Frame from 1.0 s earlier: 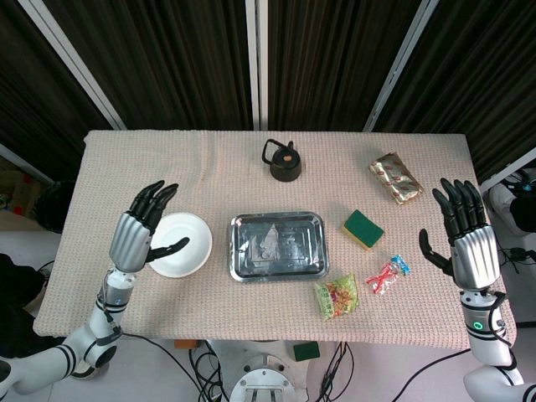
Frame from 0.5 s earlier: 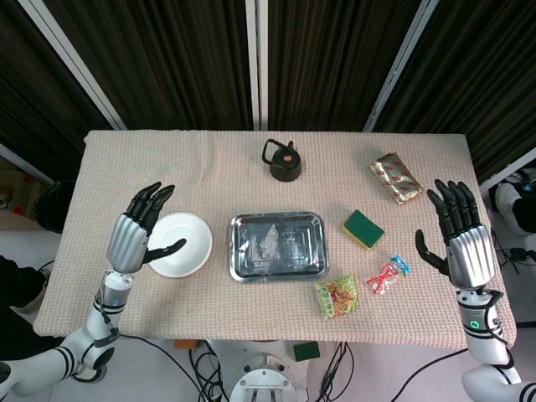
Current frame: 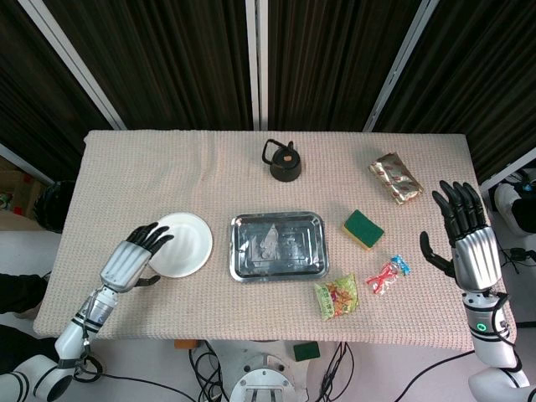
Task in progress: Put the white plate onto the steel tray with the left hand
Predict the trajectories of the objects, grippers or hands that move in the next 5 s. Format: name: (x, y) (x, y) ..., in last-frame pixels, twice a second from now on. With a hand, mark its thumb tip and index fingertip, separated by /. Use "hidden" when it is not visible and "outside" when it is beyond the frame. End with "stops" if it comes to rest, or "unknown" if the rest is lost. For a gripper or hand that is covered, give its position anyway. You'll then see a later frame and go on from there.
white plate: (179, 245) (179, 245) (180, 242) (181, 239) (180, 236) (181, 230) (245, 234) (281, 248) stops
left robot hand: (159, 277)/(173, 236) (168, 277)/(179, 242) (167, 273)/(178, 246) (167, 267)/(172, 253) (165, 261)/(167, 251) (163, 257)/(167, 246) (219, 257)/(225, 248) (257, 265)/(264, 257) (259, 262)/(267, 255) (261, 261)/(281, 243) (258, 255)/(284, 229)
right robot hand: (423, 233)/(434, 193) (429, 233)/(441, 193) (428, 233)/(439, 193) (428, 232)/(439, 192) (427, 232)/(438, 192) (425, 232)/(435, 192) (434, 228)/(446, 188) (446, 223)/(461, 182) stops

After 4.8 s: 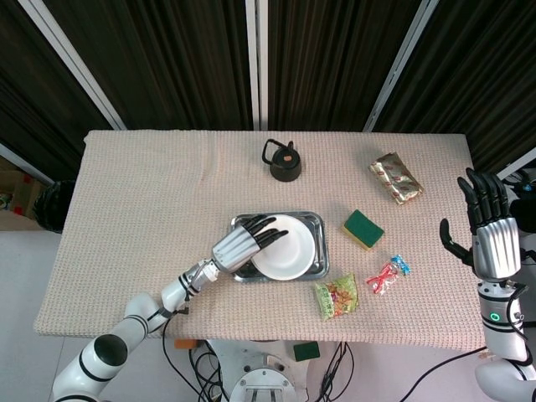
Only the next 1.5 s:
left robot hand: (260, 258)/(288, 232) (254, 251)/(279, 224) (253, 249)/(277, 224) (248, 247)/(273, 223)

